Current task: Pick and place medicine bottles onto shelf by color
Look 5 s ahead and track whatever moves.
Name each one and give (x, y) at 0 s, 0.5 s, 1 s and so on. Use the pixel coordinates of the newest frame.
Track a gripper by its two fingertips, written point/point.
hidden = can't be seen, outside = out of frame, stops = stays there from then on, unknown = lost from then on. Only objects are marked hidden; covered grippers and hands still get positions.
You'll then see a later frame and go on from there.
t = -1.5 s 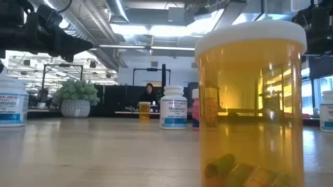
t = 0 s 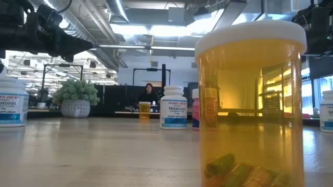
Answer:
robot's left gripper: (91, 45)/(90, 44) (91, 45)/(90, 44) (93, 43)/(92, 43) (90, 6)/(90, 6) (101, 24)/(101, 23) (62, 29)/(63, 27) (62, 27)/(63, 26) (61, 29)/(62, 28) (54, 36)/(54, 35) (57, 36)/(57, 34) (53, 32)/(53, 31)
robot's right gripper: (256, 43)/(256, 43) (256, 43)/(256, 43) (256, 43)/(256, 44) (256, 43)/(256, 44) (257, 42)/(256, 43) (257, 39)/(257, 40) (257, 39)/(257, 40) (258, 34)/(257, 35) (250, 39)/(250, 40) (250, 51)/(250, 51) (249, 50)/(249, 51)

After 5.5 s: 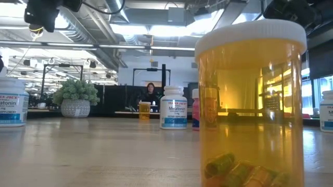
white melatonin bottle with blue label: (10, 102) (10, 102) (10, 102) (10, 102) (10, 102) (10, 102) (10, 102) (10, 102) (26, 79) (65, 42) (111, 22)
robot's left gripper: (51, 30)/(51, 28) (33, 30)/(33, 28) (35, 41)/(33, 30) (30, 50)/(18, 37) (24, 77)/(13, 70) (14, 94)/(1, 89) (14, 108)/(2, 105) (14, 109)/(7, 108) (28, 87)/(23, 82) (80, 37)/(81, 29) (122, 17)/(125, 11)

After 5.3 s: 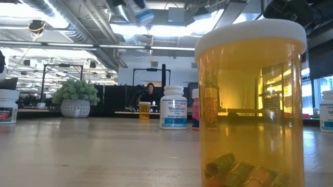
white melatonin bottle with blue label: (139, 10) (161, 10) (169, 19) (176, 27) (179, 33) (179, 32) (179, 32) (181, 32) (178, 38) (174, 46) (162, 46)
robot's left gripper: (144, 14)/(147, 8) (167, 11)/(170, 7) (173, 19)/(175, 16) (181, 33)/(184, 30) (182, 36)/(184, 33) (182, 35)/(184, 33) (183, 34)/(185, 32) (185, 33)/(186, 30) (184, 33)/(185, 31) (177, 46)/(178, 45) (162, 47)/(164, 45)
robot's right gripper: (249, 49)/(249, 50) (249, 49)/(248, 50) (237, 23)/(237, 24) (235, 19)/(236, 23) (235, 4)/(237, 8) (227, 5)/(229, 9) (212, 16)/(213, 20) (201, 35)/(201, 37) (192, 37)/(193, 39) (197, 30)/(199, 32) (202, 23)/(204, 25)

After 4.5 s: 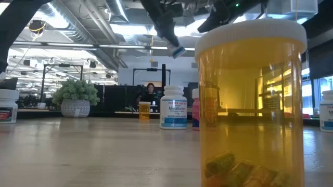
white melatonin bottle with blue label: (174, 46) (162, 46) (150, 46) (173, 41) (182, 55) (185, 73) (184, 84) (184, 89) (181, 92) stops
robot's left gripper: (177, 46)/(178, 45) (162, 47)/(164, 45) (154, 49)/(155, 48) (179, 38)/(181, 35) (184, 60)/(186, 58) (189, 76)/(189, 74) (188, 86)/(189, 86) (186, 92)/(187, 92) (184, 95)/(186, 95) stops
robot's right gripper: (197, 30)/(199, 32) (202, 23)/(204, 25) (203, 24)/(205, 26) (204, 26)/(206, 27) (206, 28)/(208, 30) (209, 34)/(212, 36) (216, 38)/(218, 40) (234, 27)/(231, 34) (239, 20)/(234, 29) stops

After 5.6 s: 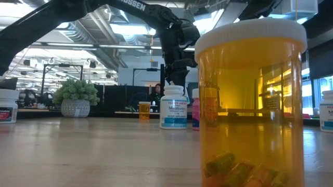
robot's left gripper: (180, 96)/(183, 95) (181, 95)/(185, 95) (181, 94)/(185, 94) (182, 87)/(185, 88) (182, 82)/(185, 84) (182, 71)/(185, 73) (194, 66)/(195, 65) (188, 80)/(188, 80) (188, 86)/(188, 86) (183, 87)/(183, 87) (184, 83)/(184, 83)

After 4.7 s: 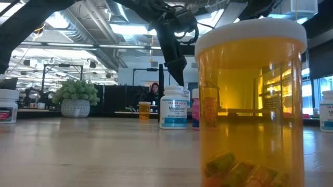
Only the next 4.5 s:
white melatonin bottle with blue label: (182, 96) (182, 96) (182, 96) (182, 96) (182, 96) (179, 96) (178, 96) stops
robot's left gripper: (183, 86)/(183, 86) (184, 73)/(184, 73) (177, 50)/(177, 50) (168, 47)/(168, 47) stops
robot's right gripper: (238, 19)/(234, 29) (237, 18)/(232, 28) (214, 32)/(212, 39) (194, 57)/(194, 62) (190, 82)/(189, 85) (185, 94)/(185, 95) (181, 96)/(181, 95) (177, 92)/(177, 90) (177, 92)/(178, 91) (178, 98)/(179, 97)

